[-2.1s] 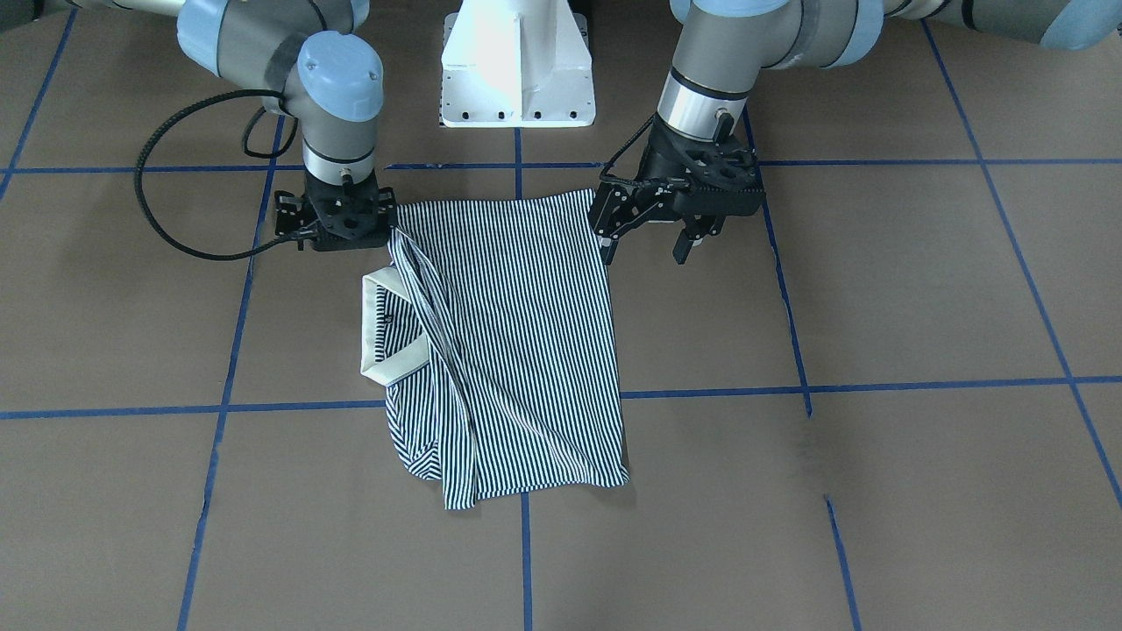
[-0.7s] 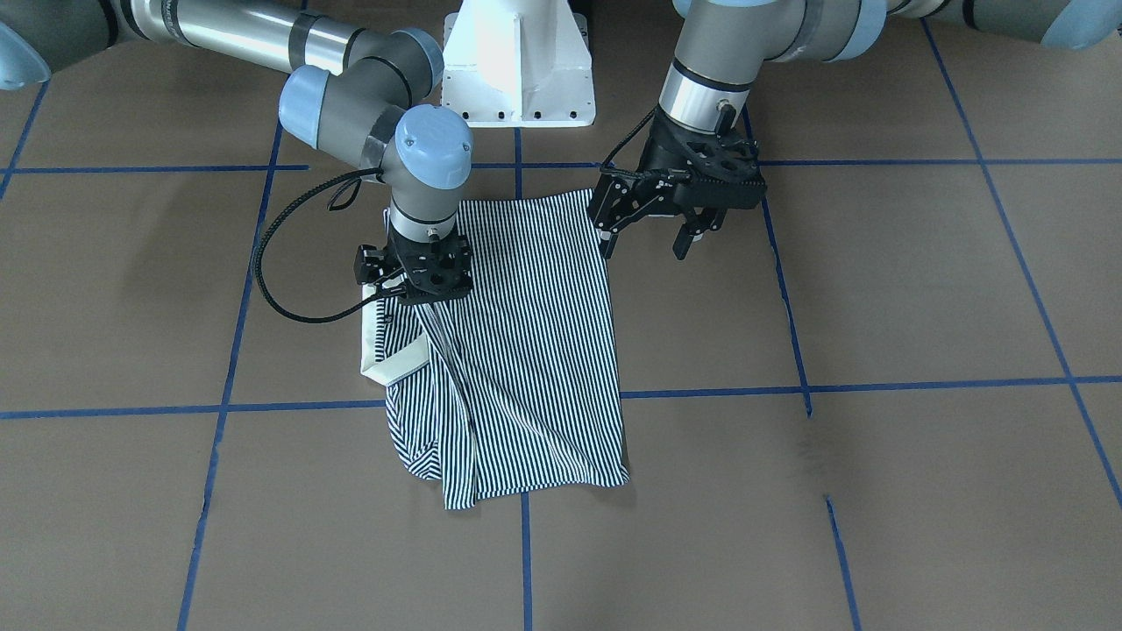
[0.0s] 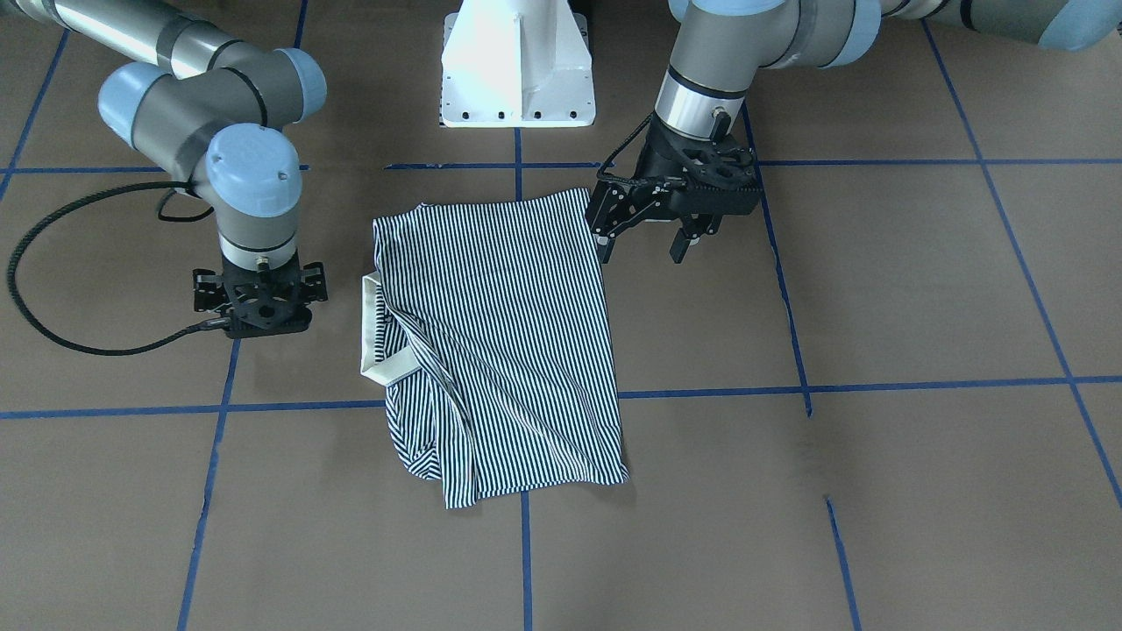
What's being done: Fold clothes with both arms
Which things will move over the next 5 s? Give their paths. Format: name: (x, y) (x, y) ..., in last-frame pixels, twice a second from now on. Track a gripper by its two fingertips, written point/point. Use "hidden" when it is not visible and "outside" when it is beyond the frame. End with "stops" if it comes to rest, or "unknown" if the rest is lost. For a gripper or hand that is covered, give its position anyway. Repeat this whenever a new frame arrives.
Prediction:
robot's left gripper: (671, 261)/(604, 261) (671, 259)/(603, 258) (673, 259)/(606, 257) (675, 258)/(607, 256) (674, 257)/(606, 255) (674, 256)/(606, 254) (671, 255)/(603, 253) (668, 249)/(599, 247) (664, 240)/(596, 237) (659, 231)/(591, 226) (659, 229)/(590, 223)
robot's right gripper: (300, 311)/(230, 318) (355, 343)/(283, 355) (449, 399)/(381, 417) (470, 396)/(406, 413) (464, 396)/(401, 412) (454, 398)/(392, 415) (319, 456)/(245, 479) (281, 480)/(197, 509) (416, 443)/(345, 468) (449, 462)/(383, 487) (407, 489)/(339, 516)

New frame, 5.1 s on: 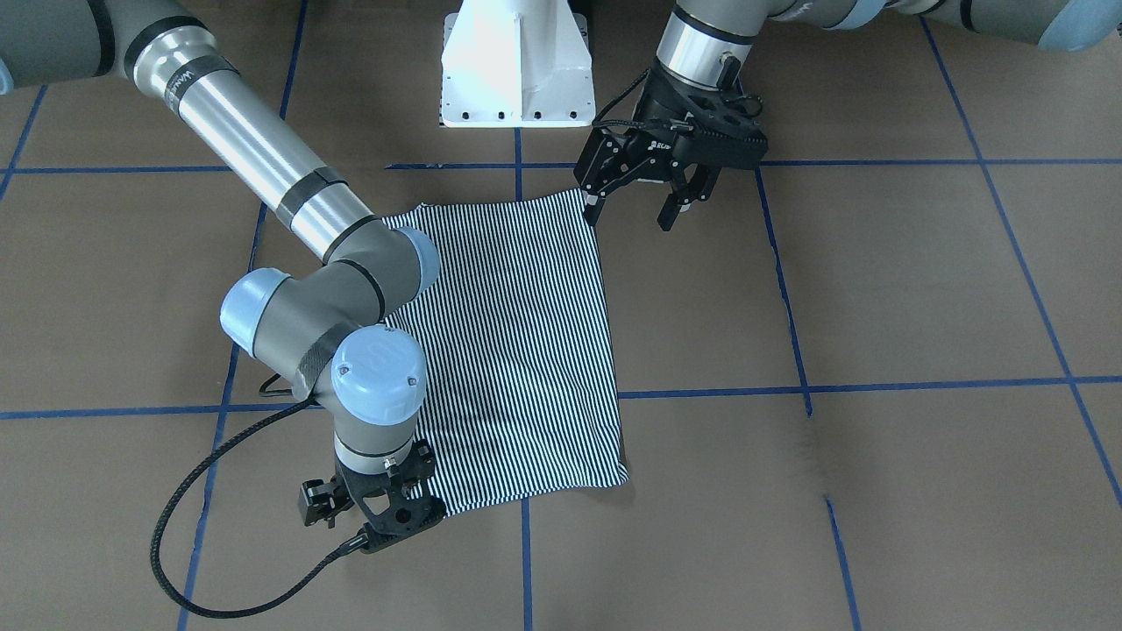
robot's left gripper: (659, 229)/(591, 223) (655, 225)/(589, 222) (616, 185)/(562, 196) (605, 191)/(559, 212) (603, 209)/(558, 232) (596, 197)/(552, 220) (594, 188)/(554, 209) stops
robot's right gripper: (402, 492)/(334, 519) (404, 471)/(334, 500) (388, 370)/(314, 384) (358, 287)/(285, 296) (363, 273)/(290, 280) stops

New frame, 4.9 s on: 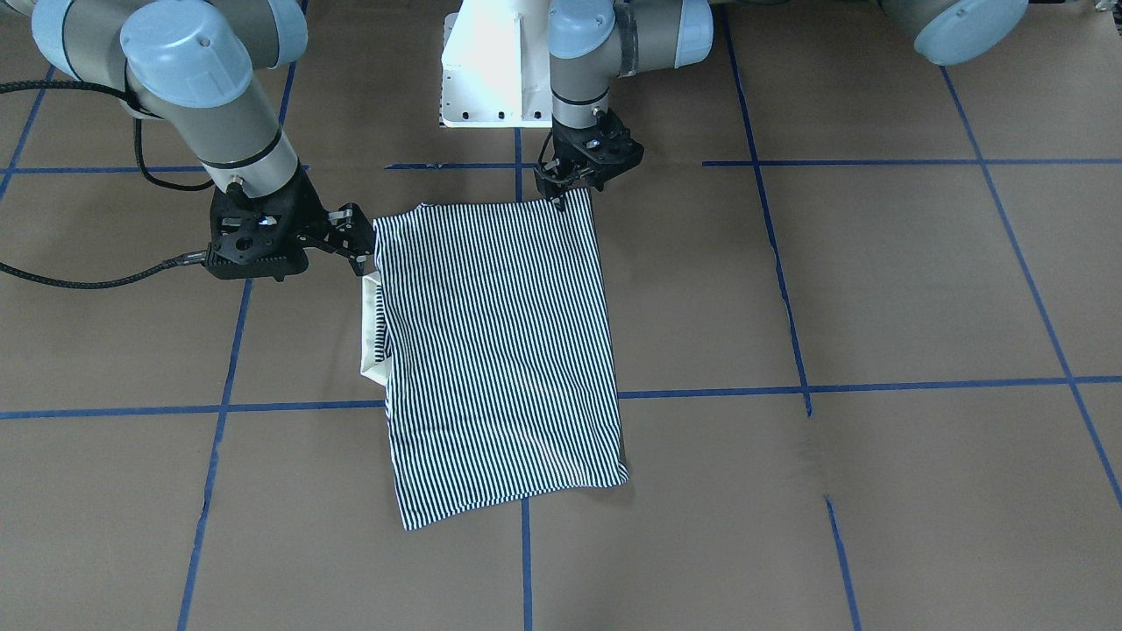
robot's left gripper: (596, 192)/(560, 210) (593, 196)/(565, 211) (579, 203)/(577, 205) (581, 196)/(579, 196) (589, 192)/(587, 193) stops
robot's right gripper: (359, 271)/(286, 276) (358, 271)/(286, 276) (357, 271)/(286, 276) (379, 257)/(310, 258) (439, 218)/(381, 203) (467, 216)/(423, 188) (481, 249)/(446, 214) (475, 249)/(442, 213) (464, 239)/(431, 202) stops

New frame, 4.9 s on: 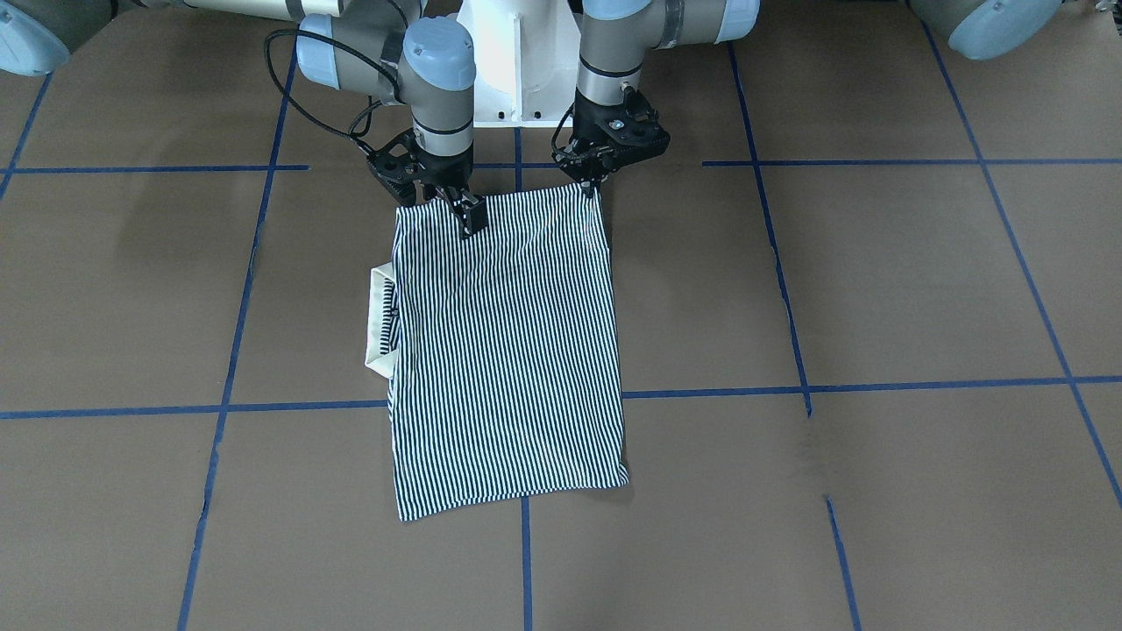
striped shirt with white collar: (500, 351) (500, 351) (501, 351) (501, 346) (501, 338) (506, 314) (515, 277) (514, 289) (514, 317) (511, 340) (505, 347)
robot's left gripper: (590, 196)/(588, 197) (590, 196)/(588, 197) (590, 197)/(588, 197) (591, 197)/(589, 198) (591, 195)/(589, 196) (590, 153)/(588, 153) (590, 120)/(588, 120) (591, 163)/(589, 163) (598, 192)/(596, 192) (625, 318)/(615, 323) (666, 366)/(621, 386)
robot's right gripper: (466, 235)/(432, 200) (466, 236)/(433, 201) (457, 233)/(441, 215) (452, 225)/(450, 222) (457, 218)/(455, 215) (473, 176)/(470, 173) (468, 162)/(465, 160) (458, 190)/(455, 187) (455, 226)/(451, 224) (459, 350)/(451, 346) (446, 445)/(400, 418)

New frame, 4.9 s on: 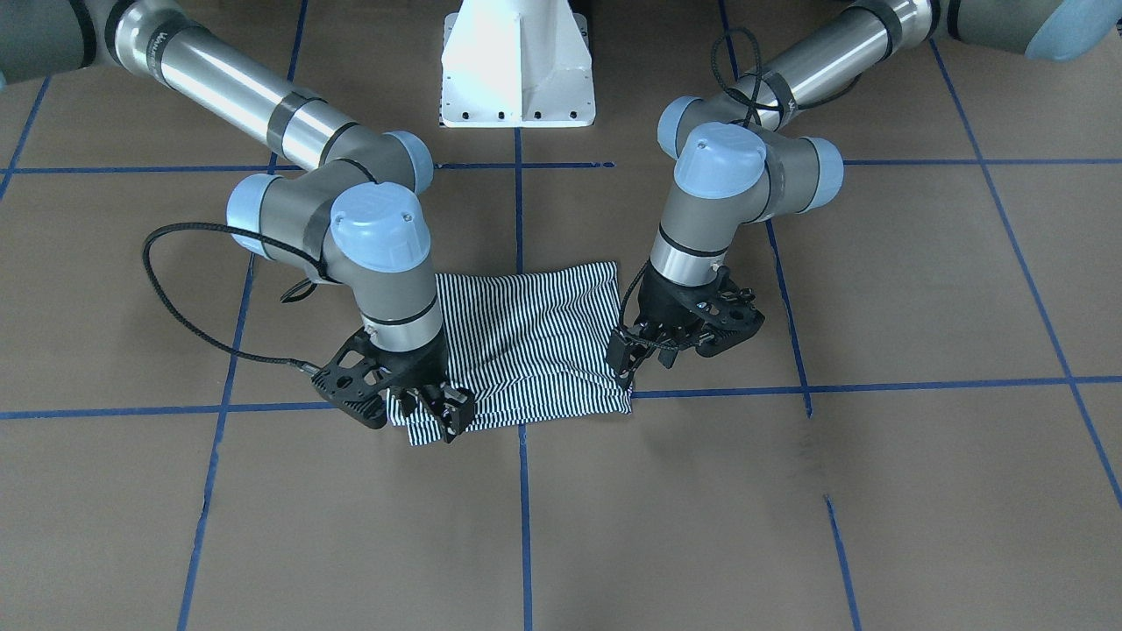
robot's left gripper: (660, 369)/(624, 386) (713, 352)/(660, 369) (873, 341)/(810, 350) (1117, 325)/(1035, 326) outside outside outside outside outside stops
robot's right gripper: (450, 436)/(412, 414) (410, 469)/(349, 439) (251, 464)/(169, 452) (16, 409)/outside outside outside outside outside outside outside outside

